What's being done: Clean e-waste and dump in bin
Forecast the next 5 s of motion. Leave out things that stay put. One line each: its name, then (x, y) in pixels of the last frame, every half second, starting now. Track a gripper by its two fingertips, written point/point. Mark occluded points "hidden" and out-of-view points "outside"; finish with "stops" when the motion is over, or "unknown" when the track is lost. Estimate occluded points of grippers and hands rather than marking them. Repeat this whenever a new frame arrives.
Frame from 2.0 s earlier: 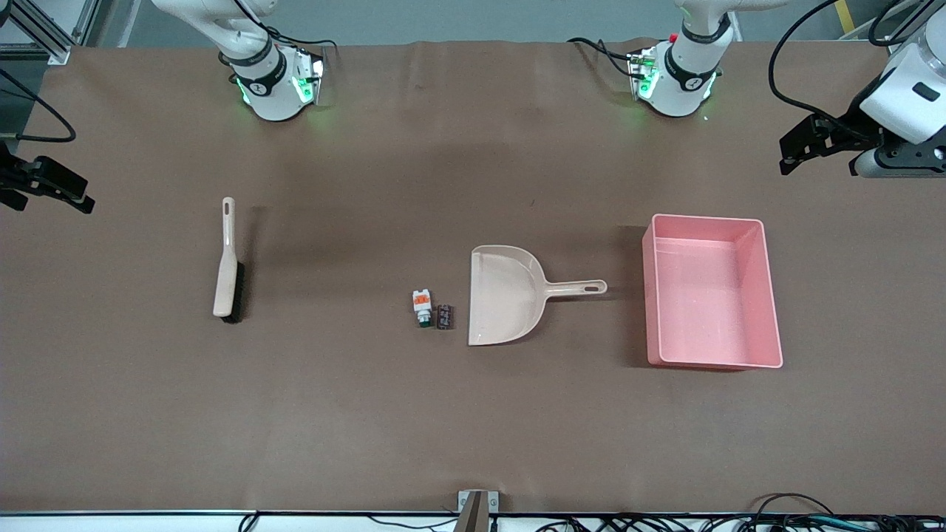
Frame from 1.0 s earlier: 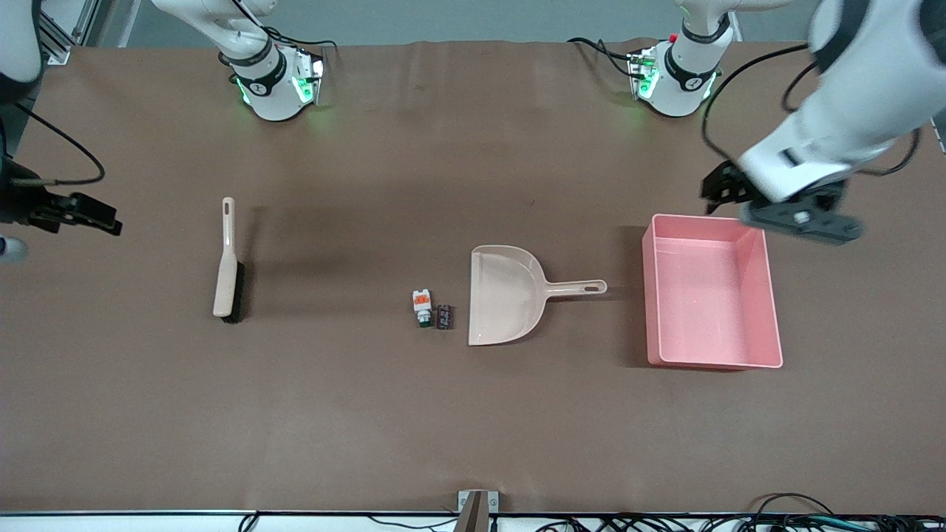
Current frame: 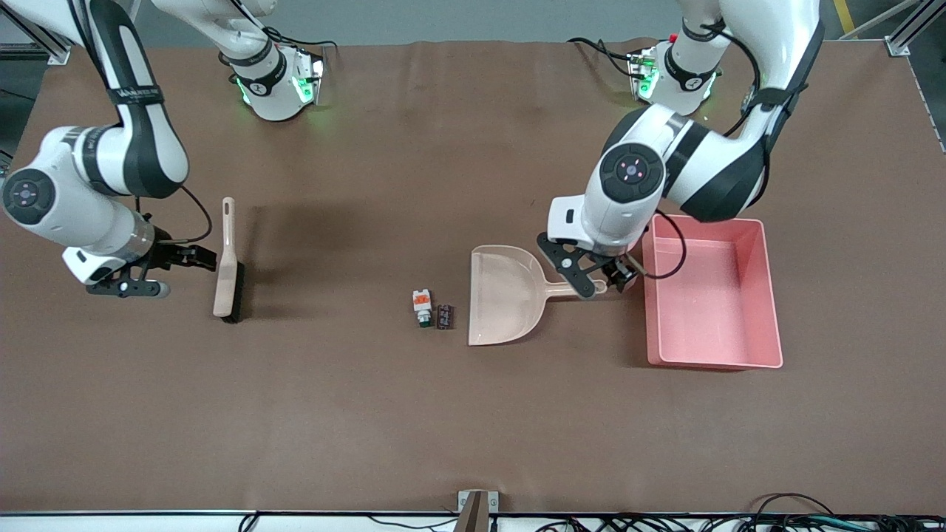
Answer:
beige hand brush: (229, 267) (229, 267) (229, 267) (229, 267) (228, 267) (226, 265) (252, 262) (305, 261) (342, 263) (371, 267) (390, 269)
robot's left gripper: (579, 250)/(609, 284) (570, 268)/(584, 303) (563, 270)/(570, 302) (560, 277)/(564, 308) (558, 279)/(561, 306) (557, 283)/(559, 301) (559, 287)/(560, 300) (554, 286)/(555, 300) stops
robot's right gripper: (171, 266)/(212, 267) (192, 272)/(231, 272) (206, 275)/(243, 274) (215, 276)/(239, 275) (220, 274)/(237, 273) (215, 273)/(232, 272) (243, 272)/(261, 272) (299, 267)/(317, 269) (335, 273)/(352, 273) (364, 276)/(381, 276) (385, 279)/(402, 280)

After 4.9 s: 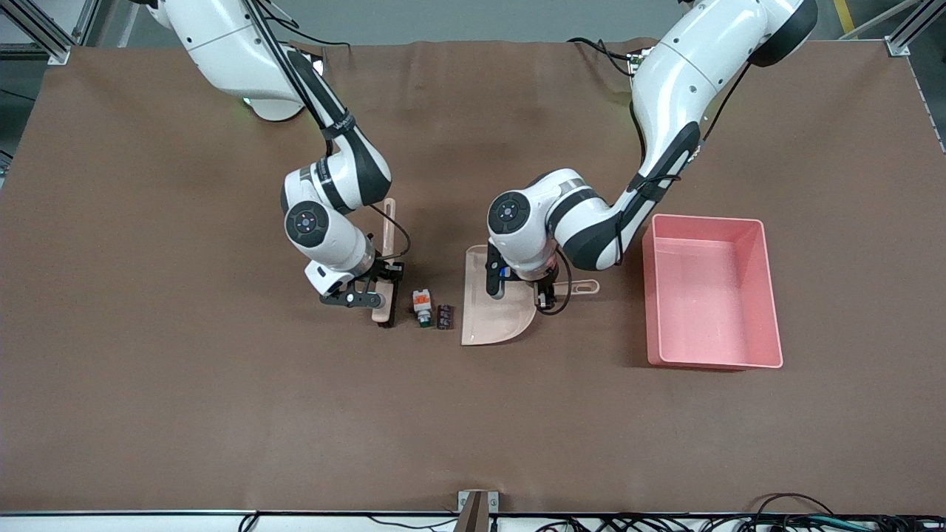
beige hand brush: (386, 269) (402, 270) (413, 269) (428, 267) (444, 264) (423, 268) (381, 276) (323, 283) (258, 281) (228, 276) (228, 272)
beige dustpan: (510, 293) (502, 291) (497, 291) (494, 291) (493, 291) (491, 296) (490, 304) (504, 312) (564, 324) (608, 331) (641, 331)
small white, orange and green switch: (423, 307) (423, 307) (431, 307) (447, 306) (465, 305) (470, 309) (467, 316) (479, 326) (541, 338) (589, 346) (623, 346)
dark cylindrical capacitor: (443, 316) (444, 316) (447, 316) (462, 319) (479, 321) (485, 326) (486, 335) (503, 346) (575, 358) (629, 362) (665, 359)
robot's left gripper: (552, 288)/(552, 301) (546, 287)/(546, 300) (537, 287)/(537, 300) (537, 287)/(537, 300) (534, 287)/(534, 300) (535, 291)/(535, 304) (533, 299)/(534, 313) (546, 306)/(547, 321) (616, 306)/(621, 322) (665, 306)/(673, 323) (695, 298)/(705, 314)
robot's right gripper: (379, 278)/(396, 279) (395, 280)/(412, 280) (406, 281)/(423, 280) (422, 278)/(439, 276) (440, 273)/(457, 270) (441, 273)/(458, 271) (403, 283)/(421, 281) (312, 297)/(331, 297) (235, 294)/(254, 294) (219, 285)/(236, 285) (218, 281)/(235, 281)

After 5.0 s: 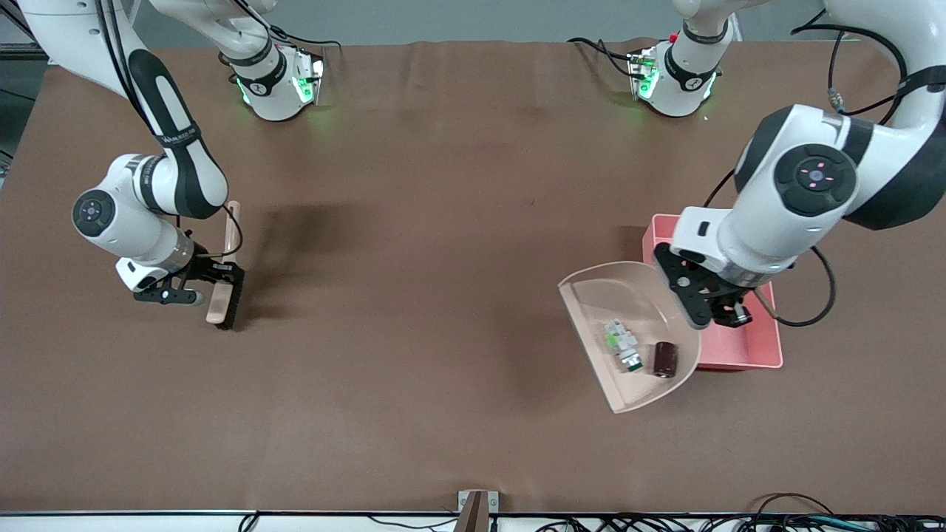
beige dustpan: (641, 331) (718, 317) (751, 301) (784, 284) (796, 277) (789, 286) (704, 292) (600, 297) (562, 290) (531, 284) (528, 284)
small white, orange and green switch: (624, 346) (698, 332) (715, 317) (733, 301) (682, 295) (662, 294) stops
dark cylindrical capacitor: (665, 359) (739, 347) (744, 331) (749, 315) (703, 320) (669, 325) (662, 326) stops
robot's left gripper: (696, 298)/(705, 314) (774, 288)/(784, 305) (838, 284)/(845, 301) (853, 273)/(857, 290) (860, 270)/(862, 287) (855, 280)/(856, 297) (770, 288)/(774, 305) (647, 280)/(652, 294) (584, 272)/(588, 286) (569, 272)/(570, 285) (569, 278)/(570, 291)
robot's right gripper: (218, 281)/(235, 281) (225, 281)/(241, 281) (214, 279)/(249, 280) (198, 278)/(236, 278) (142, 254)/(188, 250) (79, 236)/(135, 232) (49, 222)/(112, 218) (43, 206)/(108, 202) (37, 205)/(100, 202) stops

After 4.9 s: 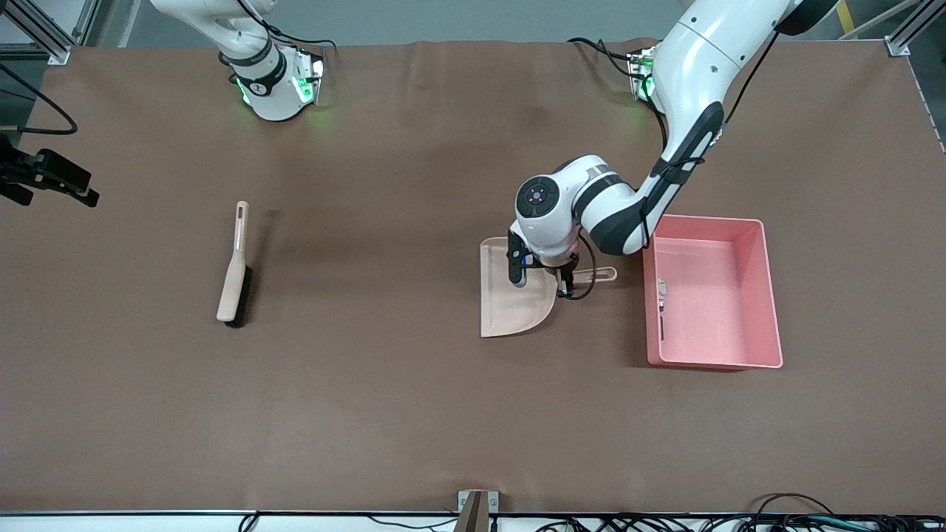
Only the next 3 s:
robot's left gripper: (569, 277)/(570, 290) (566, 276)/(569, 298) (579, 281)/(608, 314) (660, 290)/(718, 310) (779, 233)/(845, 238) (781, 180)/(846, 183) (777, 173)/(842, 176)

